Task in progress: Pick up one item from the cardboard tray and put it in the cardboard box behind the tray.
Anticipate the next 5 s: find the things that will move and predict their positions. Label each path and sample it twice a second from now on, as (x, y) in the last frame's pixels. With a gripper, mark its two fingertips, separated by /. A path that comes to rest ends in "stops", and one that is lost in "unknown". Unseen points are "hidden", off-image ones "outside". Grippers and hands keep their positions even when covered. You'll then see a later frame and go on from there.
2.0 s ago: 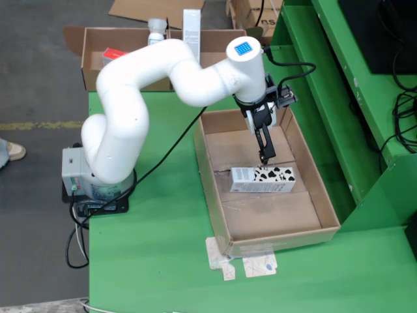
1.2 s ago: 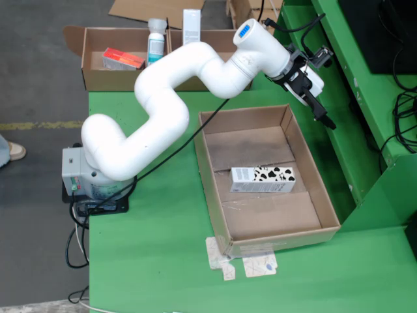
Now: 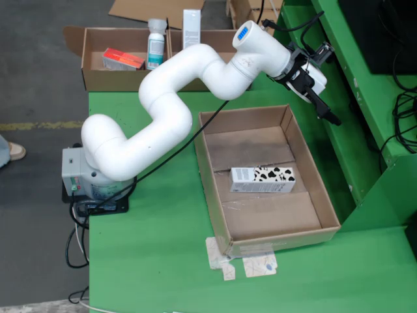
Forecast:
black two-finger gripper: (339, 125)/(328, 115) (339, 124)/(328, 114) (339, 125)/(328, 115) (339, 125)/(328, 115) (339, 126)/(328, 116) (338, 130)/(326, 120) (336, 135)/(324, 124) (334, 138)/(323, 127) (335, 138)/(323, 127) (335, 139)/(323, 128) (333, 144)/(323, 132)

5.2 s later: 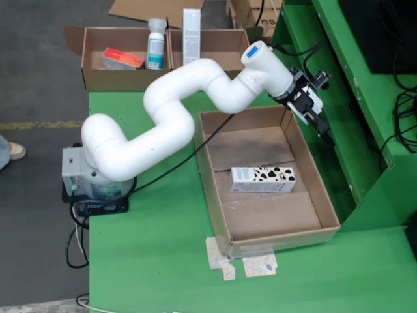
white cow-print carton: (263, 179) (263, 179) (263, 179) (263, 179) (263, 179) (262, 181) (256, 186) (252, 189) stops
black two-finger gripper: (333, 145)/(323, 134) (319, 152)/(310, 139) (304, 158)/(298, 145) (282, 163)/(279, 149) (255, 165)/(255, 153) (244, 181)/(244, 166) (240, 191)/(242, 176) (238, 198)/(241, 181) stops

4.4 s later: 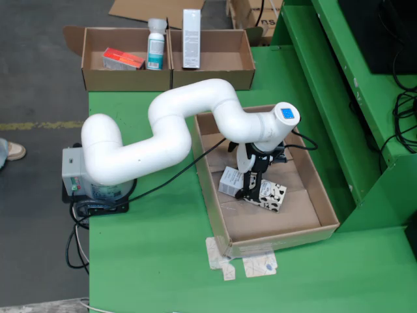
white cow-print carton: (252, 189) (252, 189) (252, 189) (252, 189) (252, 189) (253, 189) (254, 187) (255, 187) (255, 186) (255, 185) (257, 182)
black two-finger gripper: (238, 198)/(241, 181) (238, 198)/(241, 181) (238, 198)/(241, 181) (238, 198)/(241, 181) (240, 198)/(242, 182) (248, 201)/(249, 183) (263, 205)/(262, 185) (274, 205)/(271, 184) (279, 205)/(275, 184) (278, 203)/(275, 183) (277, 197)/(275, 179)

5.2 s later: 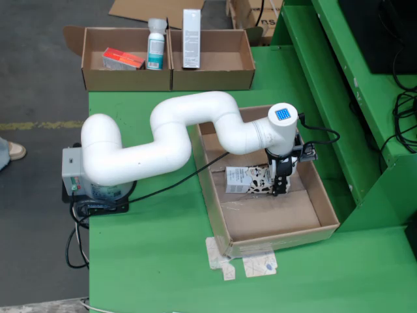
white cow-print carton: (258, 180) (258, 180) (258, 180) (258, 180) (256, 178) (252, 174) (250, 167) (247, 161) (251, 154) (260, 147) (269, 139)
black two-finger gripper: (276, 194)/(274, 176) (276, 194)/(274, 176) (276, 194)/(274, 176) (276, 194)/(274, 176) (273, 193)/(272, 175) (270, 187)/(268, 169) (266, 180)/(264, 162) (263, 172)/(260, 154) (267, 164)/(263, 146) (275, 155)/(270, 138) (284, 147)/(278, 130)

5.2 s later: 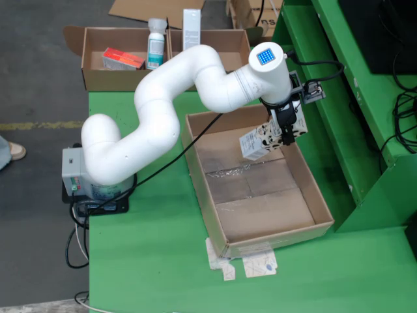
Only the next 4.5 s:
white cow-print carton: (272, 136) (288, 127) (295, 119) (291, 113) (275, 105) (257, 99) (235, 93) (219, 87) (217, 80) (225, 70)
black two-finger gripper: (287, 143)/(281, 127) (302, 135)/(294, 119) (309, 126)/(299, 110) (304, 119)/(295, 104) (290, 110)/(281, 96) (273, 102)/(264, 88) (253, 95)/(243, 81) (238, 88)/(228, 74) (236, 78)/(225, 66) (242, 65)/(229, 56)

